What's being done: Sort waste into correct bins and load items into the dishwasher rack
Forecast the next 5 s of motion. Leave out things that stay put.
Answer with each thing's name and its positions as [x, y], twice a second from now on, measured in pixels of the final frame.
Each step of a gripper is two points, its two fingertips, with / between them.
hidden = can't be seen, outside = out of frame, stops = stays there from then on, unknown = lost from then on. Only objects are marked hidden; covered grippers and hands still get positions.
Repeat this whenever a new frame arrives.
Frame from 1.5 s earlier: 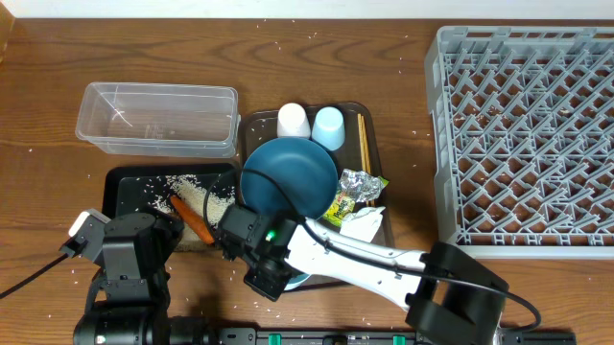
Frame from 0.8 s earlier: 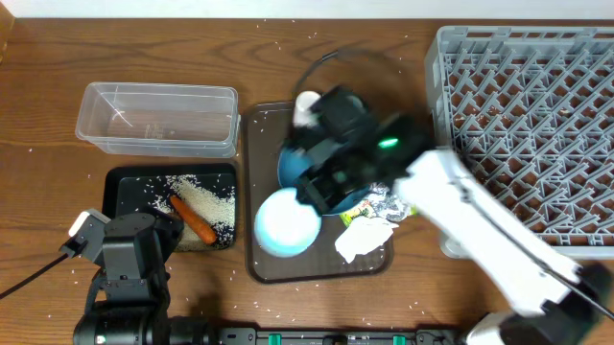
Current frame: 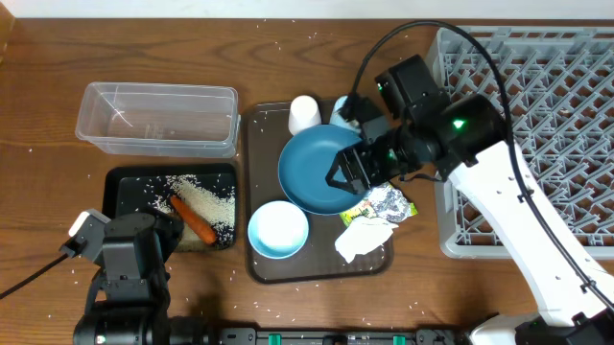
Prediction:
robot's left gripper: [122, 250]/[154, 206] [122, 250]/[154, 206] [156, 240]/[185, 200] [247, 242]/[278, 227] [263, 227]/[306, 215] [323, 210]/[374, 213] [347, 244]/[393, 235] [354, 249]/[400, 242] [347, 239]/[390, 233] [352, 239]/[379, 235] [356, 241]/[361, 240]
robot's right gripper: [331, 177]/[361, 164] [432, 121]/[482, 132] [455, 118]/[505, 134] stops

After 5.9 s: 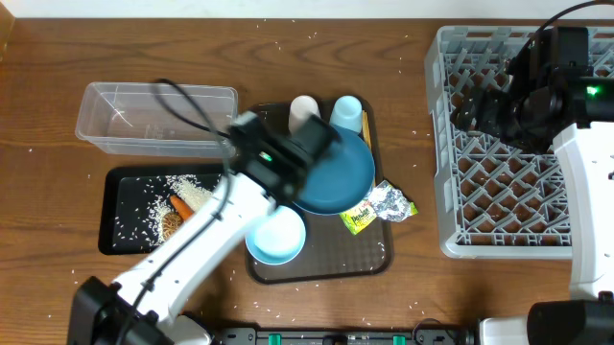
dark blue plate: [326, 170] [326, 170] [326, 170] [326, 170] [326, 170] [326, 170] [305, 170] [294, 172] stops
white cup: [304, 114] [304, 114] [304, 114] [304, 114] [304, 114] [304, 114] [296, 113] stops
robot's left gripper: [263, 163]/[268, 161] [170, 126]/[179, 107] [165, 142]/[190, 109] [258, 165]/[294, 146] [371, 185]/[377, 185] [388, 173]/[389, 173] [359, 182]/[360, 182] [348, 172]/[358, 172] [350, 205]/[383, 207] [351, 211]/[379, 209] [353, 206]/[366, 205]

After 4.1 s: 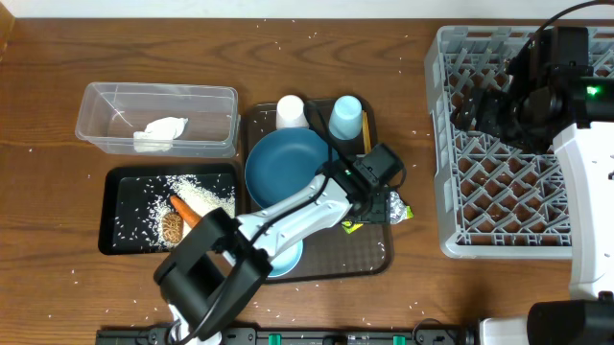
silver and yellow foil wrapper: [374, 207] [372, 206] [369, 204] [368, 204] [369, 207] [369, 207] [369, 206] [368, 207] [374, 205] [329, 169] [223, 96]
robot's left gripper: [351, 211]/[383, 212] [352, 208]/[374, 206] [356, 205]/[362, 205] [358, 209]/[358, 209] [359, 206]/[375, 206] [352, 207]/[373, 203] [346, 201]/[366, 195] [353, 201]/[354, 200] [361, 199]/[361, 199] [344, 159]/[345, 159] [219, 93]/[220, 92]

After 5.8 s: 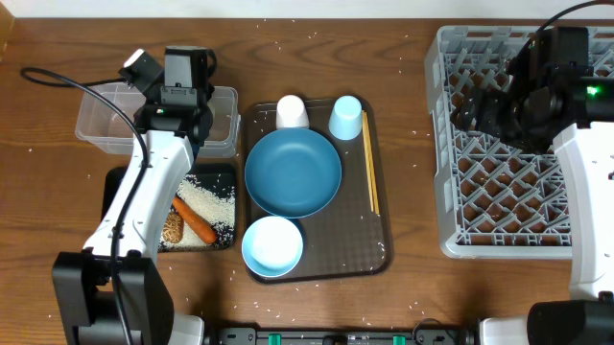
small light blue bowl: [272, 246] [272, 246] [272, 246] [272, 246] [272, 246] [272, 246] [272, 246] [276, 248] [282, 252] stops
robot's left gripper: [152, 110]/[182, 79] [131, 133]/[169, 98] [52, 244]/[67, 191] [57, 257]/[67, 203] stops
robot's right gripper: [455, 118]/[505, 134] [455, 118]/[505, 134] [455, 118]/[505, 134] [455, 101]/[502, 121] [338, 146]/[378, 140] [256, 258]/[288, 225] [248, 291]/[267, 266] [257, 284]/[269, 269] [265, 274]/[265, 274] [266, 269]/[266, 269] [265, 236]/[275, 226]

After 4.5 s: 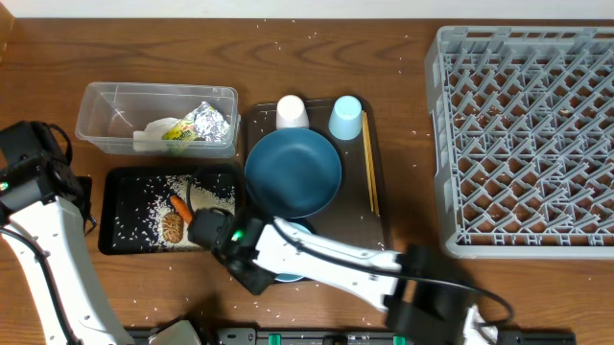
small light blue bowl: [286, 252] [284, 254] [284, 254] [284, 254] [285, 250] [287, 246] [286, 247] [296, 226] [337, 182] [430, 115] [514, 92]
robot's right gripper: [266, 269]/[266, 269] [265, 236]/[275, 226] [258, 277]/[266, 268] [256, 276]/[265, 265] [267, 271]/[275, 262] [271, 266]/[271, 266] [265, 274]/[265, 274] [287, 247]/[287, 247] [317, 195]/[317, 195] [408, 120]/[408, 120] [489, 81]/[489, 81]

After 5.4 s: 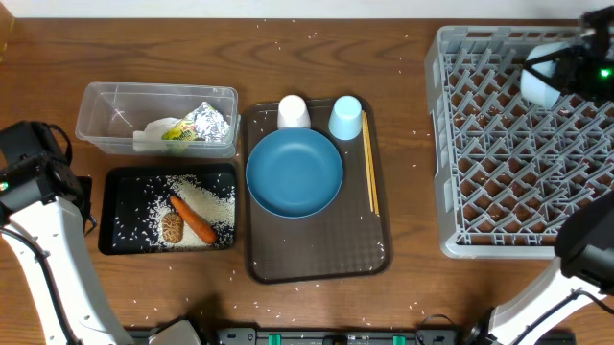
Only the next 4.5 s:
small light blue bowl: [544, 75] [541, 65] [535, 68] [536, 76] [543, 84] [549, 91] stops
robot's right gripper: [530, 64]/[530, 64] [533, 53]/[533, 53] [528, 57]/[528, 57] [547, 73]/[548, 73] [554, 77]/[565, 100] [561, 23]/[592, 47] [324, 106]/[361, 86] [267, 202]/[289, 176] [271, 225]/[283, 207] [280, 206]/[280, 206]

